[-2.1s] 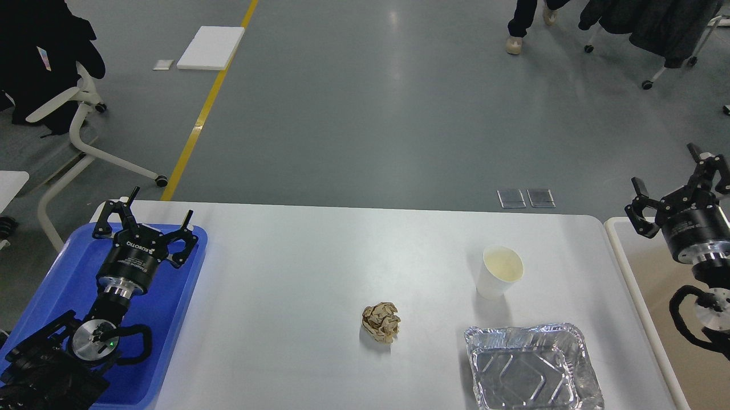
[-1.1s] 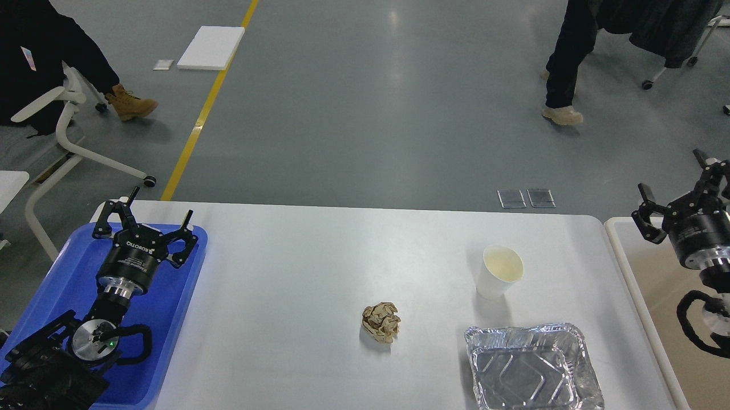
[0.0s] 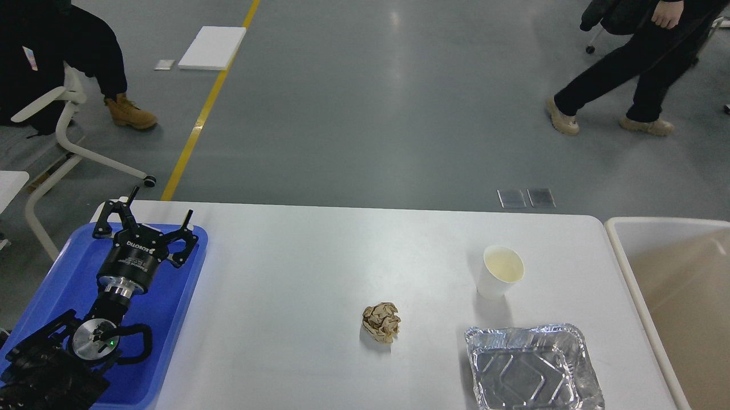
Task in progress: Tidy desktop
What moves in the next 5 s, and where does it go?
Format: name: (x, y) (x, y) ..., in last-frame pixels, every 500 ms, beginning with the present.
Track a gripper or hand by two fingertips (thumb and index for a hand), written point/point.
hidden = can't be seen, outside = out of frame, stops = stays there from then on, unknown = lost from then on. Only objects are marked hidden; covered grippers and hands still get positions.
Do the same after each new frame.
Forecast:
human hand (seated onlooker) on the left: outside (83, 41)/(87, 48) (83, 41)/(91, 52) outside outside outside outside outside outside outside (129, 70)/(134, 80)
human hand (walking onlooker) on the right: (680, 18)/(672, 27) (729, 20)/(721, 27) outside outside outside outside outside outside outside outside outside
robot's right gripper: outside outside (720, 112)/outside (608, 115)/(651, 127) (562, 165)/(609, 167) (539, 189)/(588, 198) (531, 189)/(581, 196) (493, 225)/(537, 226) (492, 237)/(534, 240) (500, 252)/(539, 256) (503, 262)/(529, 264)

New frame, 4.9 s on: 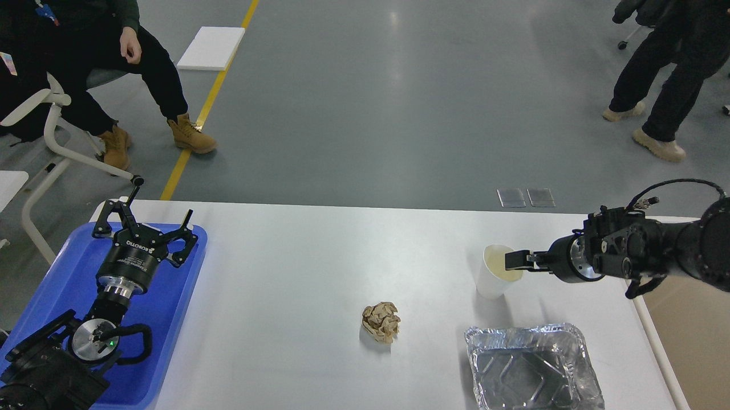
white paper cup: (498, 272) (499, 263) (502, 248) (512, 227) (564, 186) (616, 145) (684, 125) hidden hidden (719, 297) (683, 330)
human hand (seated onlooker) on the left: (123, 55)/(129, 63) (137, 84)/(142, 97) (139, 71)/(143, 85) (137, 68)/(141, 82) (142, 71)/(149, 84) (147, 75)/(156, 86) stops
robot's right gripper: (503, 260)/(535, 262) (510, 265)/(510, 265) (506, 250)/(506, 250) (520, 204)/(520, 204) (546, 128)/(546, 128) (571, 118)/(571, 118) outside outside outside outside outside

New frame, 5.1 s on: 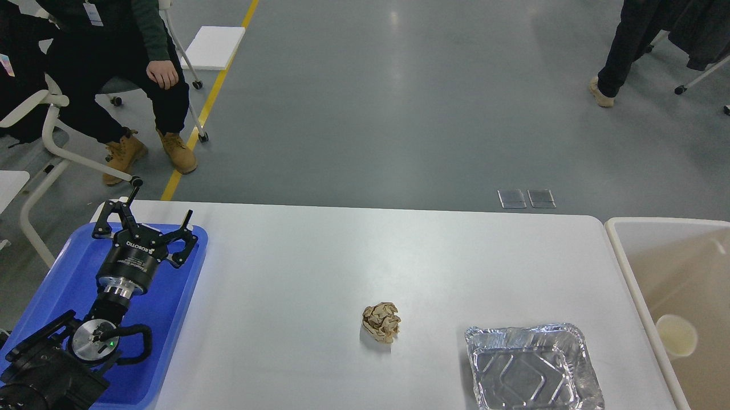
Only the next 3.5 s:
robot's right gripper: outside outside outside (691, 109)/outside (613, 114)/(669, 117) (557, 198)/(613, 205) (558, 236)/(616, 245) unknown

